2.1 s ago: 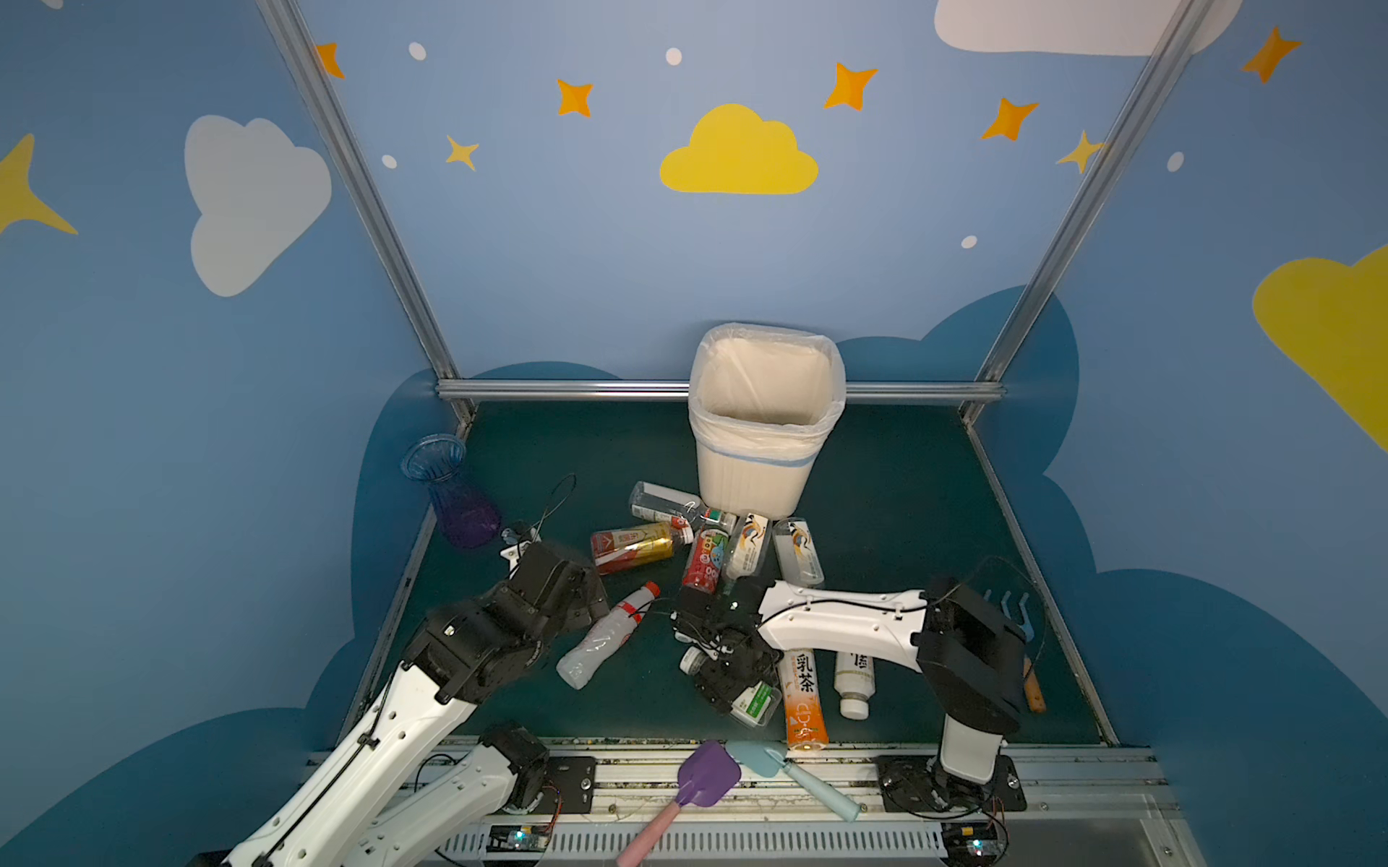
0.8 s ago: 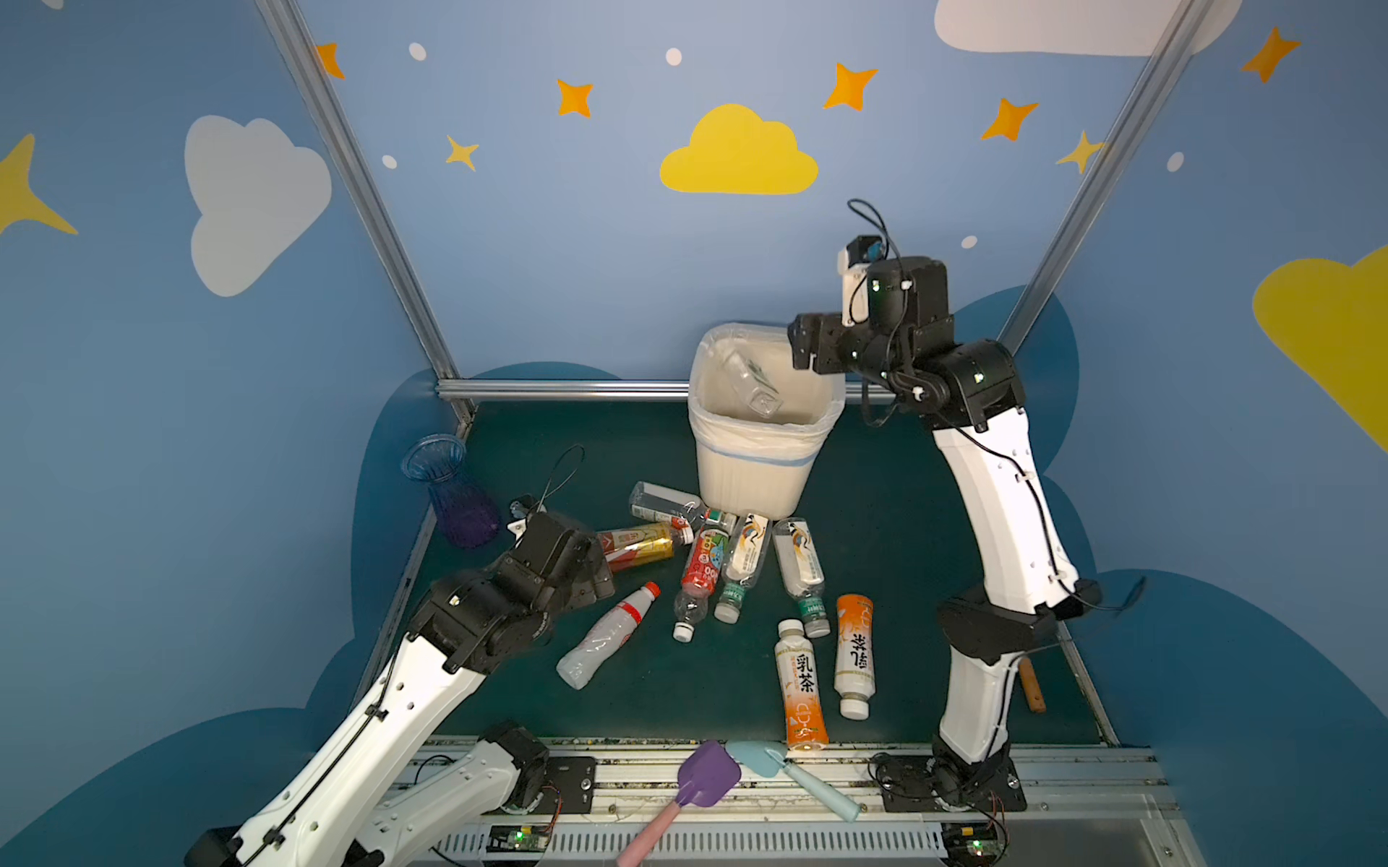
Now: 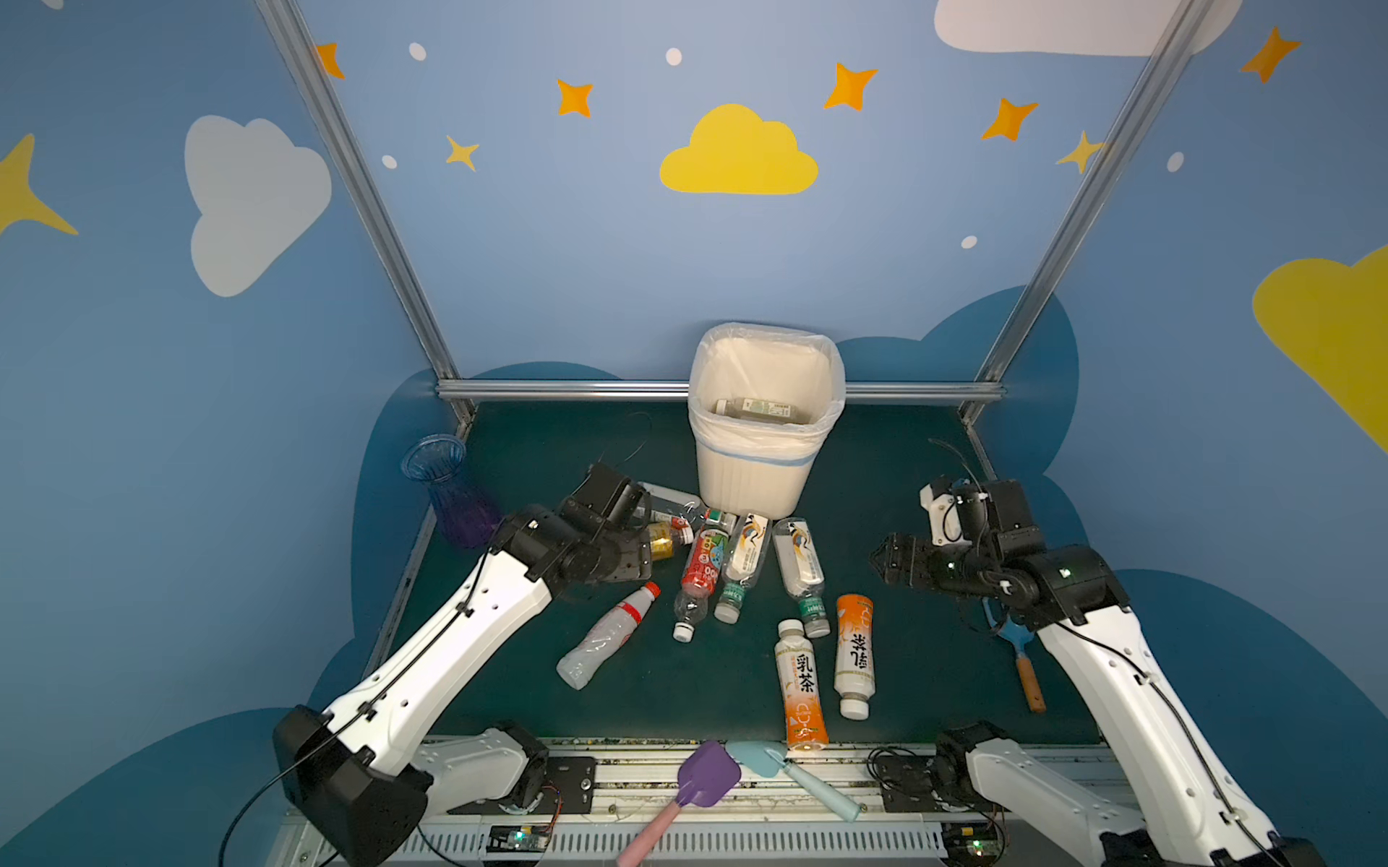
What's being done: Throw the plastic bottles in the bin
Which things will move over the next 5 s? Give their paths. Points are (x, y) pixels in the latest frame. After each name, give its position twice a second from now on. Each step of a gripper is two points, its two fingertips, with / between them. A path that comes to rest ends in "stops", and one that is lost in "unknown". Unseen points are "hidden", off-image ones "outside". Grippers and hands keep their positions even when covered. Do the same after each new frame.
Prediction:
yellow and red bottle: (638, 546) (638, 546) (638, 546) (638, 546) (638, 546) (629, 574) (629, 570) (629, 572) (629, 572) hidden (629, 572)
left gripper: (648, 579)/(648, 538) (664, 542)/(668, 507) (657, 512)/(664, 483) (651, 462)/(666, 444) (644, 486)/(670, 475) (618, 514)/(655, 505) (629, 528)/(666, 524) (677, 555)/(712, 548) (739, 572)/(773, 563) (798, 556)/(836, 554) (797, 561)/(842, 559)
right gripper: (881, 581)/(887, 538) (874, 592)/(883, 548) (878, 600)/(887, 555) (891, 611)/(900, 566) (898, 618)/(909, 572) (896, 616)/(907, 570) (893, 616)/(904, 571) (891, 619)/(901, 574) (888, 622)/(898, 578) (884, 618)/(890, 575) (887, 610)/(896, 568)

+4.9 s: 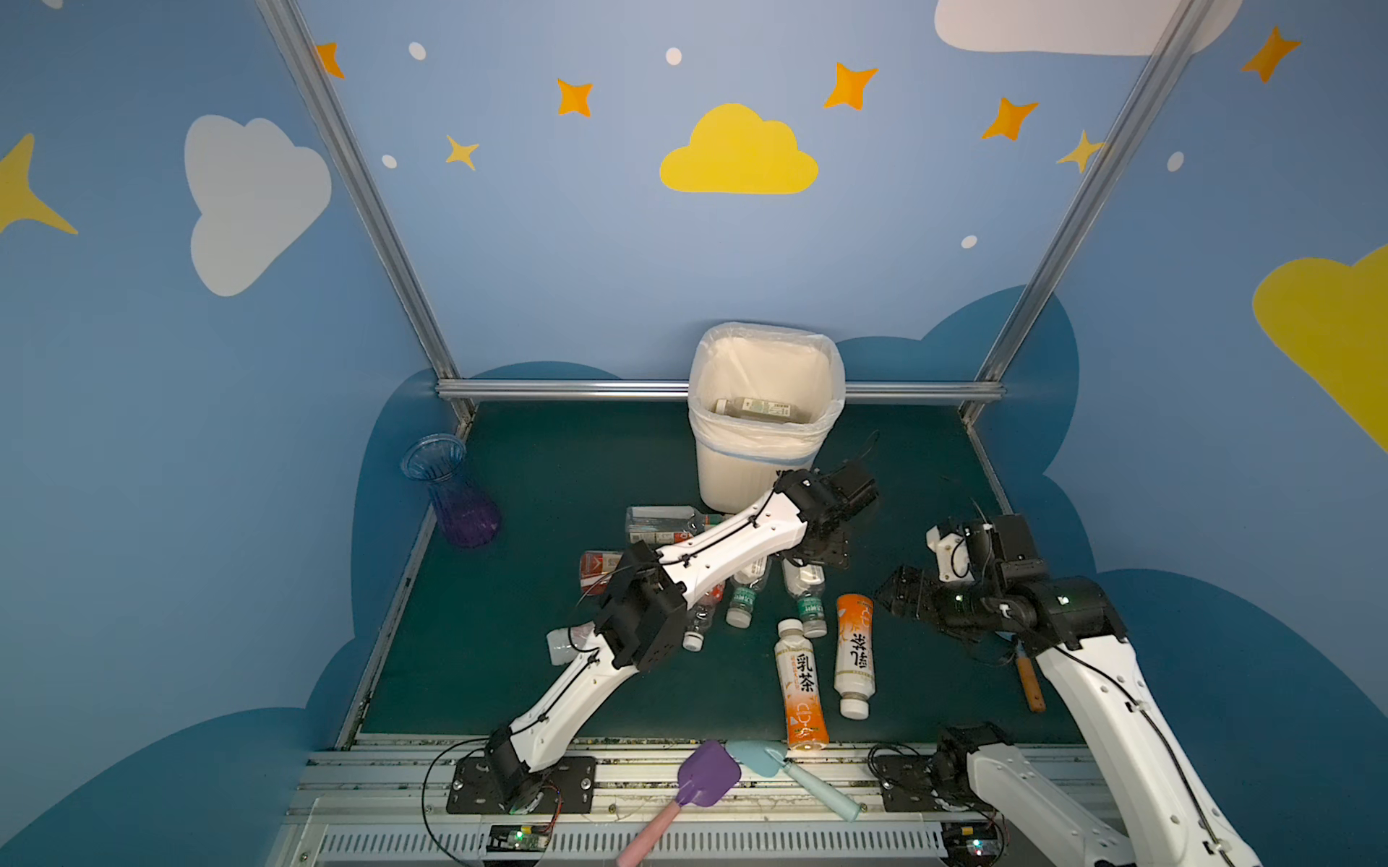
orange and white milk tea bottle: (800, 685) (802, 685) (805, 685) (805, 685) (805, 685) (805, 685) (805, 685) (805, 685) (804, 685) (802, 643) (799, 425)
orange and white milk tea bottle: (854, 655) (854, 655) (854, 655) (863, 661) (896, 690) (896, 702) stops
clear bottle with green neck band: (805, 574) (804, 574) (802, 572) (841, 590) (926, 643) (926, 674) stops
left gripper: (798, 561)/(841, 559) (794, 561)/(839, 559) (789, 559)/(828, 559) (818, 558)/(853, 554) (858, 534)/(878, 494) (820, 526)/(838, 481) (726, 514)/(731, 468) (679, 523)/(677, 473) (640, 538)/(637, 485) (622, 551)/(618, 499) (622, 551)/(618, 499)
right gripper: (887, 611)/(896, 570) (887, 606)/(896, 564) (887, 605)/(896, 561) (893, 605)/(904, 562) (909, 605)/(919, 563) (899, 617)/(906, 574) (849, 679)/(861, 638) (797, 687)/(818, 652) (776, 667)/(819, 657) (778, 628)/(813, 614) (786, 439)/(788, 402)

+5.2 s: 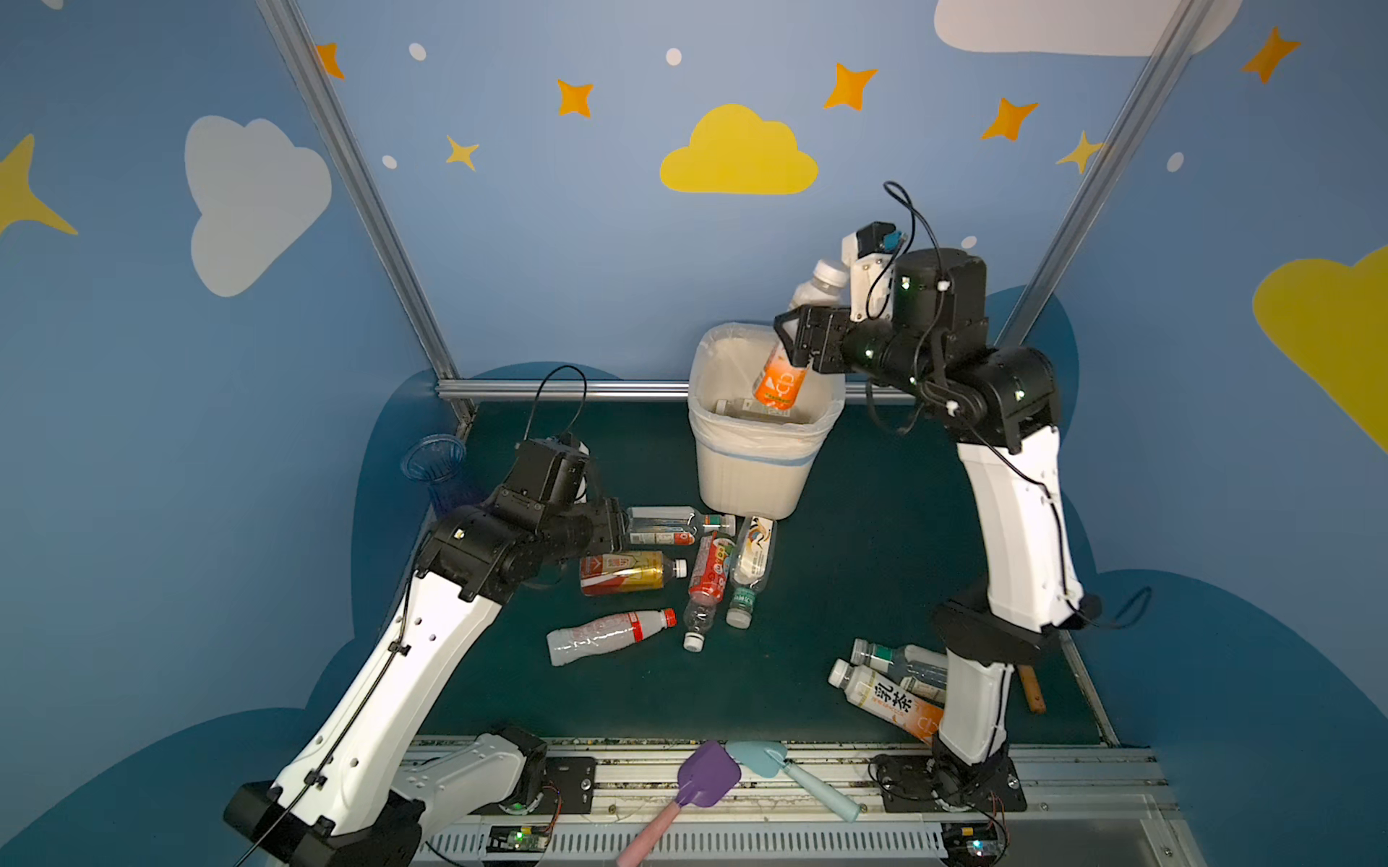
orange and white milk tea bottle: (798, 338) (763, 402) (753, 405) (753, 405) (753, 405) (753, 405) (753, 405) (753, 405) hidden hidden (753, 405)
clear bottle with green neck band: (750, 570) (750, 570) (750, 570) (750, 570) (750, 570) (750, 570) (750, 570) (743, 585) (749, 497) hidden hidden
left gripper: (622, 551)/(618, 499) (652, 585)/(654, 538) (689, 604)/(695, 560) (719, 590)/(739, 562) (738, 570)/(778, 567) (740, 561)/(783, 568) (740, 558)/(779, 567) (731, 570)/(770, 580) (746, 501)/(771, 483) (753, 432)/(764, 384) (714, 486)/(720, 433)
right gripper: (789, 364)/(779, 316) (860, 479)/(863, 430) (893, 571)/(899, 522) (877, 602)/(885, 556) (876, 610)/(887, 566) (886, 615)/(896, 570) (891, 620)/(902, 574) (896, 623)/(907, 578) (896, 618)/(906, 573) (897, 615)/(907, 570) (882, 635)/(895, 590)

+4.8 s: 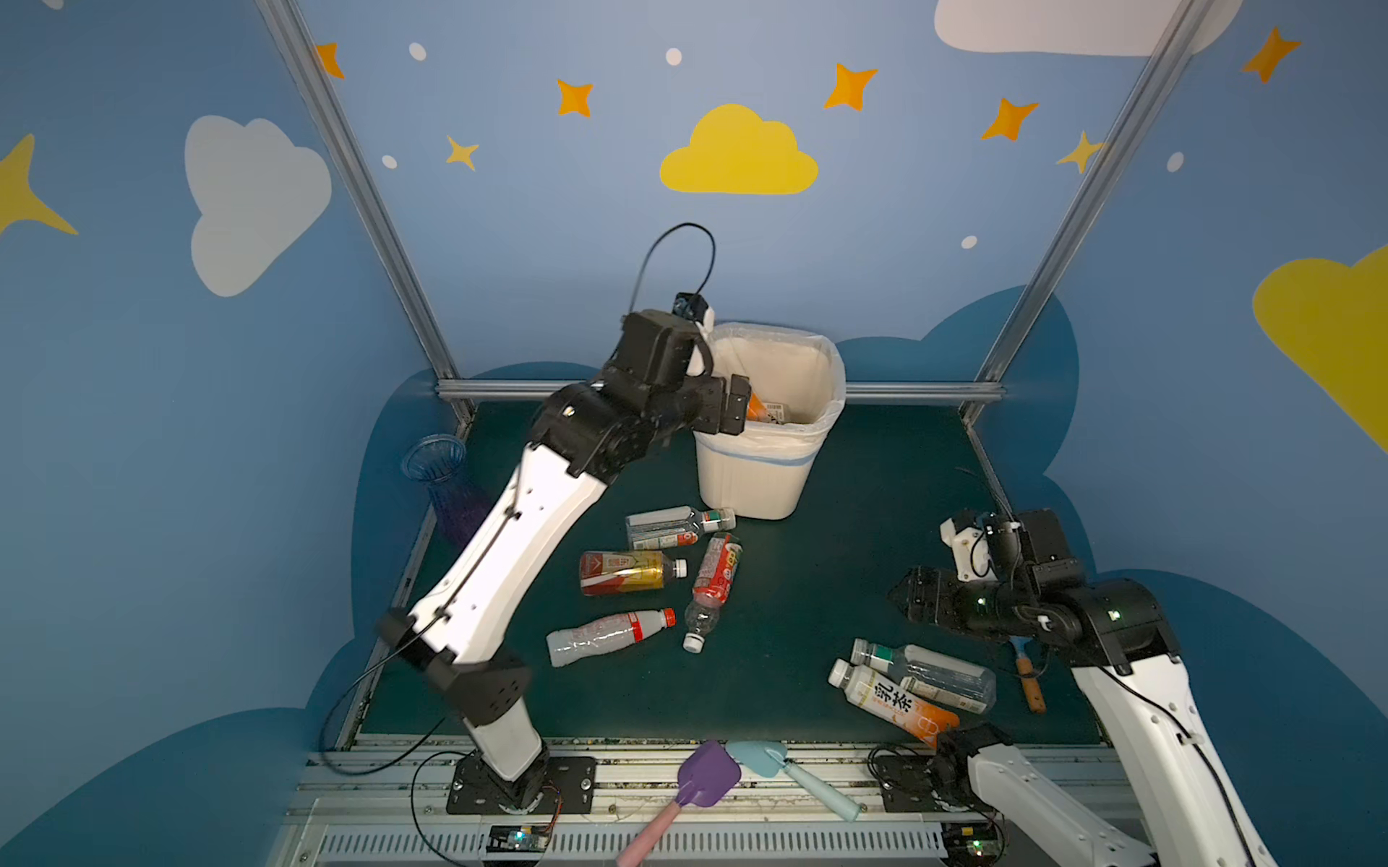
orange and white milk tea bottle: (896, 702) (896, 702) (896, 702) (896, 704) (896, 707) (896, 704) (863, 698) (844, 649) (812, 491) (778, 369) (794, 393)
left gripper: (740, 433)/(748, 379) (677, 564)/(677, 514) (670, 596)/(670, 548) (664, 594)/(664, 544) (657, 592)/(655, 542) (648, 596)/(646, 544) (637, 600)/(637, 548) (634, 601)/(634, 549) (640, 594)/(639, 541) (668, 596)/(670, 545) (721, 617)/(733, 569)
right gripper: (900, 618)/(911, 572) (854, 661)/(872, 618) (844, 696)/(859, 655) (837, 696)/(867, 668) (835, 698)/(870, 670) (833, 694)/(874, 672) (817, 673)/(861, 660) (818, 627)/(843, 602) (813, 485)/(817, 438) (826, 413)/(832, 363) (903, 540)/(907, 492)

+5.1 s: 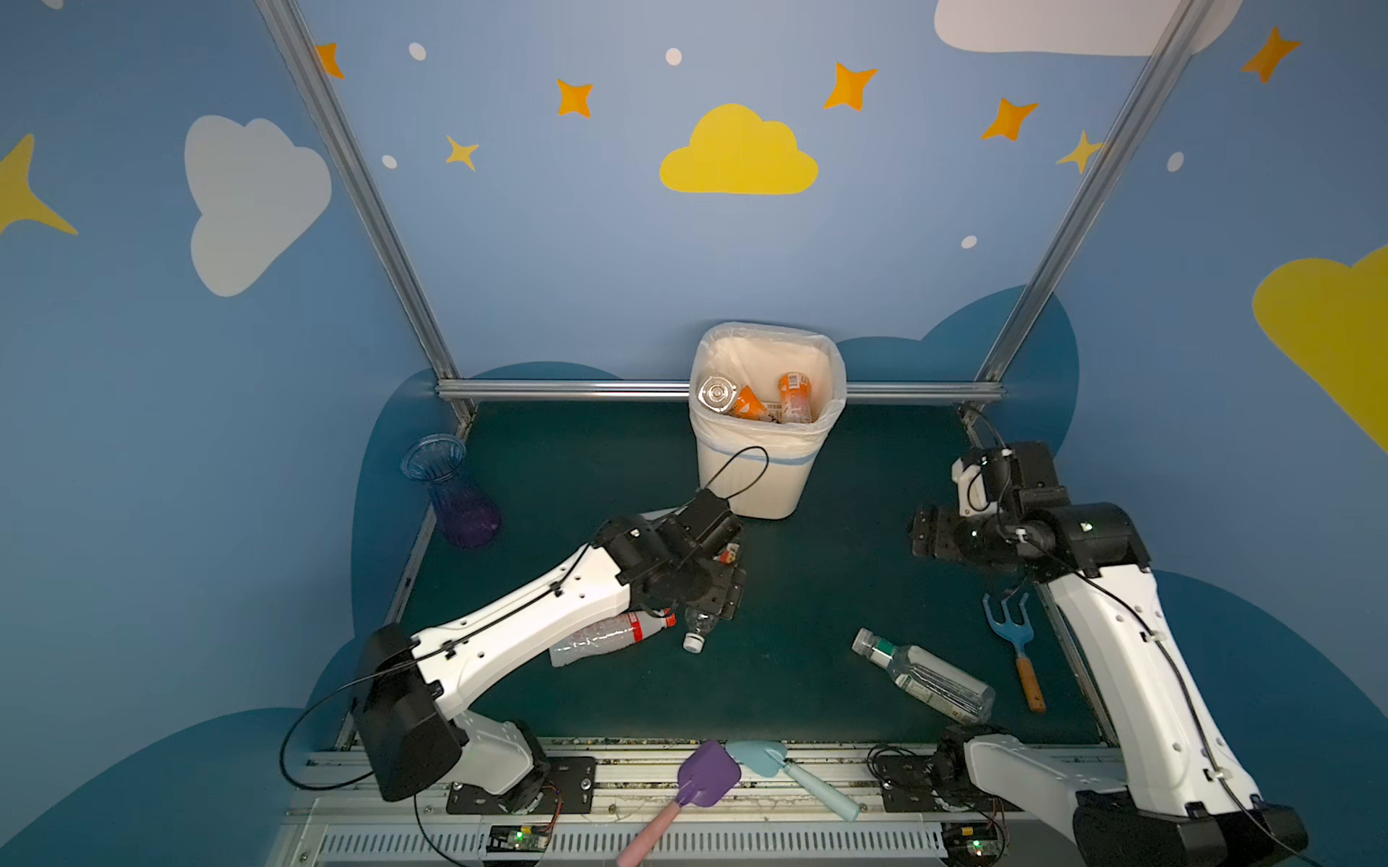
clear bottle with green neck band: (928, 676) (928, 676) (928, 676) (928, 676) (928, 676) (927, 677) (922, 676) (918, 668) (867, 538) (813, 399) (787, 376)
left gripper: (729, 620)/(742, 572) (814, 649)/(838, 613) (863, 672)/(891, 645) (883, 678)/(911, 652) (911, 690)/(942, 665) (912, 696)/(940, 667) (907, 702)/(926, 667) (903, 690)/(920, 657) (863, 570)/(880, 531) (822, 443)/(837, 396) (805, 385)/(820, 334)
right gripper: (913, 557)/(917, 509) (926, 574)/(938, 531) (939, 564)/(955, 525) (943, 564)/(962, 523) (953, 554)/(975, 513) (958, 546)/(983, 506) (967, 541)/(995, 503) (985, 550)/(1012, 511) (984, 540)/(1011, 502) (982, 528)/(1010, 492) (975, 522)/(1003, 487)

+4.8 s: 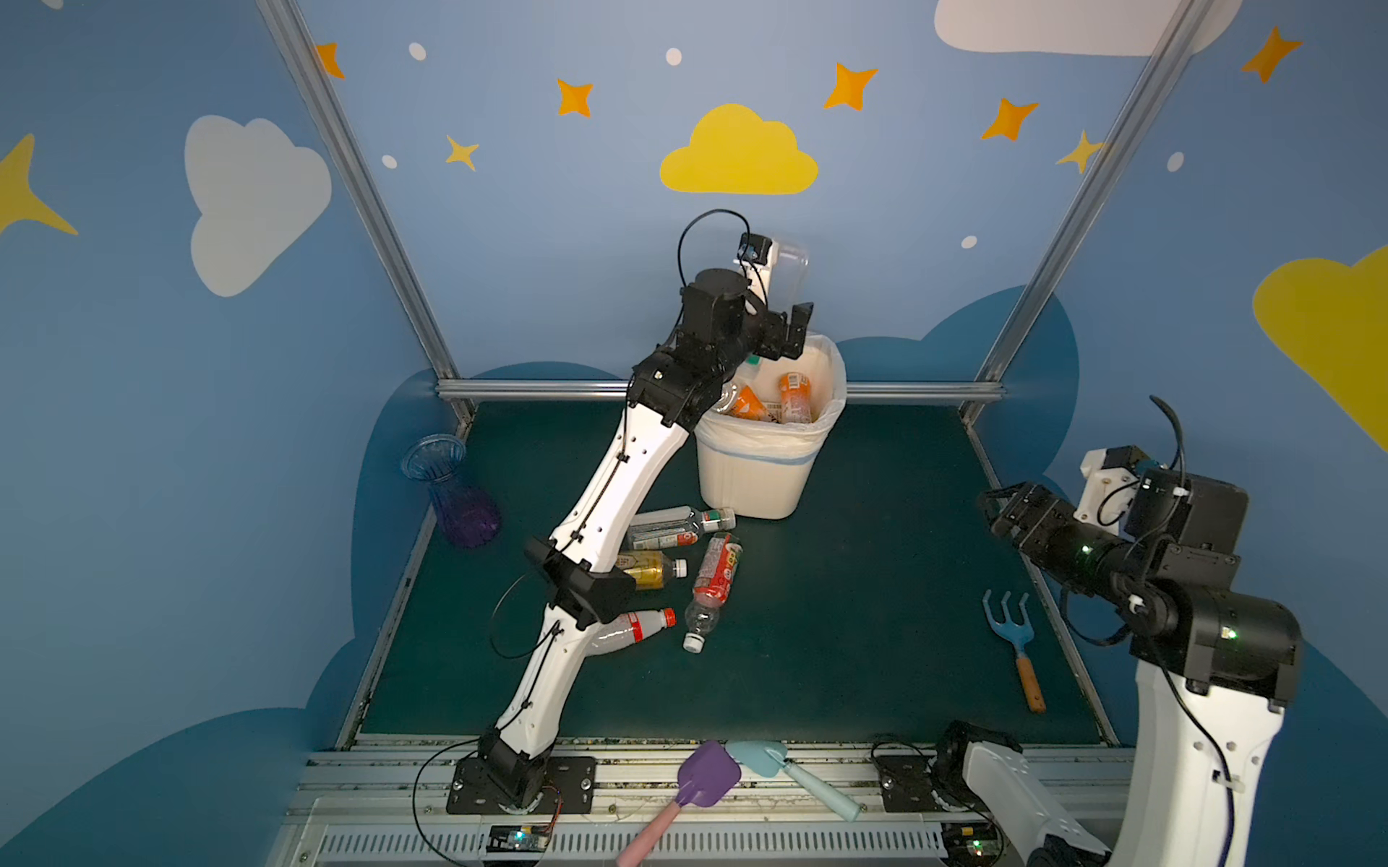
clear bottle with green neck band: (776, 306) (789, 390) stops
white bottle with red cap: (609, 635) (609, 635) (609, 635) (609, 635) (609, 635) (609, 635) (609, 635) (609, 635) (616, 570) (748, 309) (756, 332)
left gripper: (794, 358)/(809, 306) (760, 424)/(767, 374) (681, 480)/(677, 431) (603, 535)/(586, 488) (568, 543)/(545, 492) (533, 550)/(504, 496) (512, 553)/(477, 496) (504, 559)/(469, 503) (504, 558)/(470, 502) (519, 535)/(486, 478) (528, 520)/(497, 464)
right gripper: (980, 520)/(1009, 486) (935, 548)/(955, 510) (871, 590)/(878, 548) (807, 633)/(800, 585) (723, 645)/(724, 599) (640, 656)/(647, 614) (590, 663)/(601, 622) (593, 657)/(602, 617) (602, 588)/(622, 552) (751, 378)/(723, 306) (777, 366)/(755, 317)

